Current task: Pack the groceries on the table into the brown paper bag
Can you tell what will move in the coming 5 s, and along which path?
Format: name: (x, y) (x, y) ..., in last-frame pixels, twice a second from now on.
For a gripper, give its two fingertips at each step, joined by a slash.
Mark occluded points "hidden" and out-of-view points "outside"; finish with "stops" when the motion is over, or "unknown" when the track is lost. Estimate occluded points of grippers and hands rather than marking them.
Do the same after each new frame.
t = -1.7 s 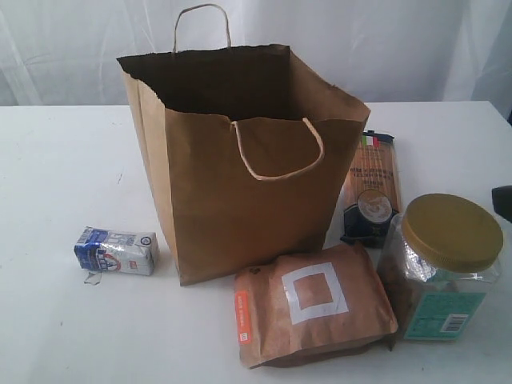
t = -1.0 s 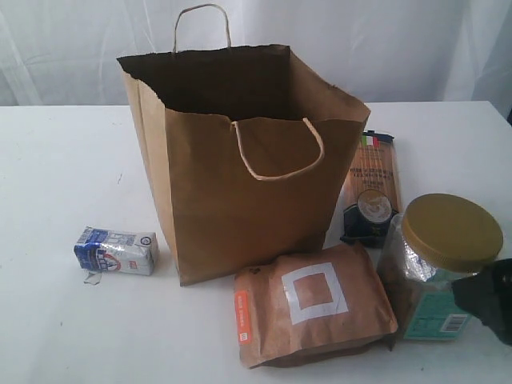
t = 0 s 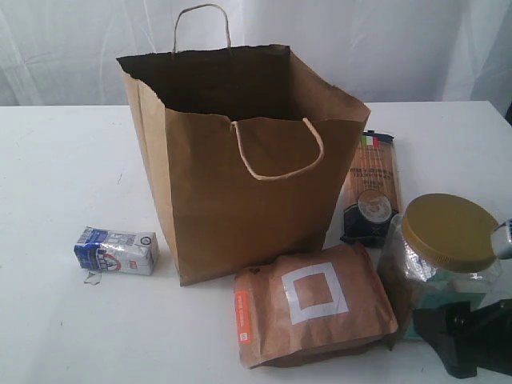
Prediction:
clear jar with gold lid: (440, 268) (440, 268) (437, 269) (434, 265) (431, 285) (438, 293) (441, 293) (446, 296) (449, 297) stops
brown pouch with orange label: (314, 306) (314, 306) (310, 305) (306, 306) (293, 311) stops
robot's right gripper: (418, 324)/(497, 314) (408, 330)/(484, 322) (389, 308)/(461, 302) (388, 299)/(456, 298) (403, 314)/(474, 311) (406, 328)/(476, 322) (410, 337)/(479, 329) (412, 335)/(481, 333) (415, 338)/(484, 336) (417, 338)/(486, 336) (413, 341)/(494, 349)

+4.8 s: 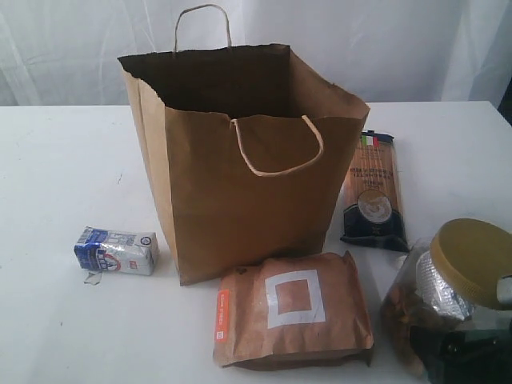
clear jar with gold lid: (452, 300) (451, 301) (451, 301) (449, 300) (444, 289) (441, 226) (467, 105) (451, 22) (392, 5) (325, 10) (266, 13)
robot's right gripper: (416, 340)/(490, 344) (412, 332)/(494, 331) (410, 327)/(492, 316) (409, 334)/(492, 323) (416, 330)/(485, 325) (407, 233)/(479, 223) (433, 116)/outside outside outside outside (232, 4)/outside

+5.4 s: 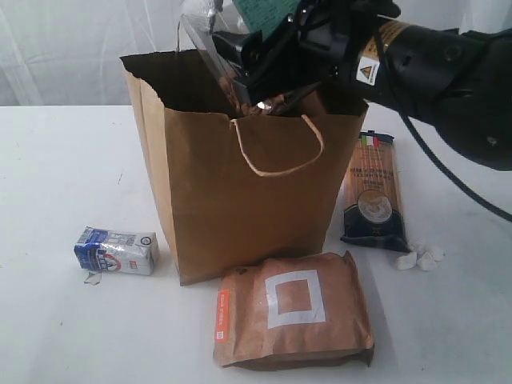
clear jar with gold lid: (258, 36) (260, 50) (262, 40) (270, 86) (281, 164) stops
robot's right gripper: (220, 41)/outside (225, 52)/(286, 12) (227, 36)/(291, 2) (216, 23)/outside (223, 17)/outside outside (465, 21)/outside (473, 197)/outside (353, 361)/(389, 266) outside/(290, 303) outside/(245, 314)

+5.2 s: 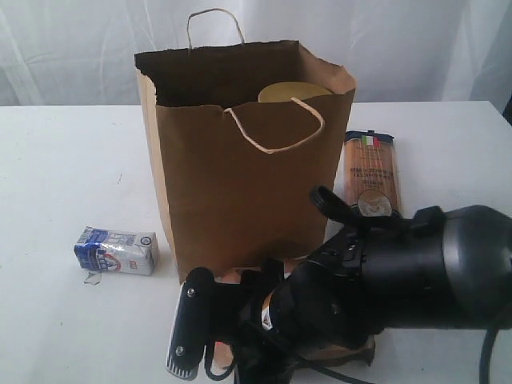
brown pouch with orange label: (294, 312) (292, 312) (307, 310) (312, 310) (312, 310) (312, 310) (312, 310) (315, 308) (327, 305) (346, 302) (365, 299)
robot's right gripper: outside/(242, 318) outside/(232, 318) (235, 373)/(235, 372) (259, 346)/(259, 346) (312, 327)/(318, 319) (240, 351)/(276, 274) (201, 361)/(241, 297) (212, 362)/(255, 310) (279, 356)/(306, 293) (306, 363)/(323, 292) (319, 366)/(320, 290)

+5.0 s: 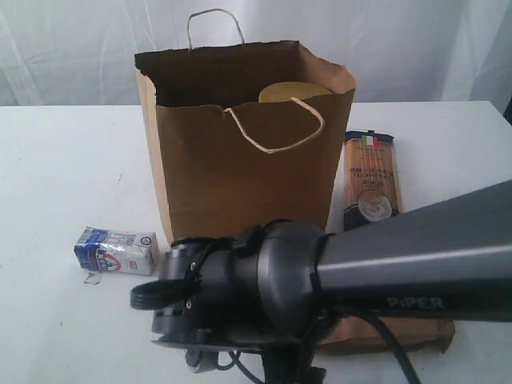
brown pouch with orange label: (365, 299) (365, 298) (367, 297) (360, 308) (338, 315) (333, 324) (337, 330) (340, 332) (342, 332) (349, 324) (346, 294)
robot's right gripper: (319, 366)/(320, 290) (309, 372)/(303, 298) (310, 341)/(309, 318) (298, 301)/(298, 300) (302, 266)/(302, 266) (386, 331)/(387, 330) (325, 356)/(385, 301) (320, 324)/(384, 270) (302, 330)/(364, 282) (333, 331)/(350, 315) (334, 291)/(339, 287)

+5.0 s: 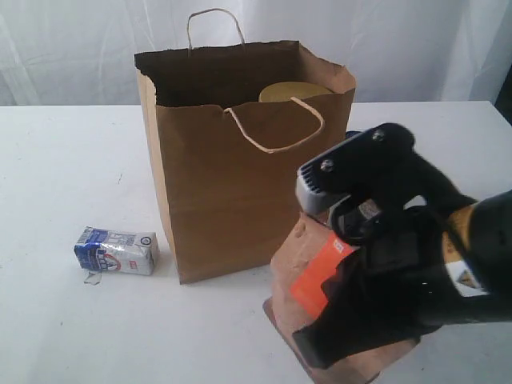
brown pouch with orange label: (346, 294) (416, 264) (416, 158) (416, 52) (371, 7) (305, 3) (272, 0) (252, 22) (253, 58) (242, 81) (236, 92)
robot's right gripper: (334, 291)/(339, 287) (432, 251)/(438, 248) outside outside outside outside outside outside (262, 1)/(268, 2) (246, 26)/(251, 26) (236, 32)/(242, 32)

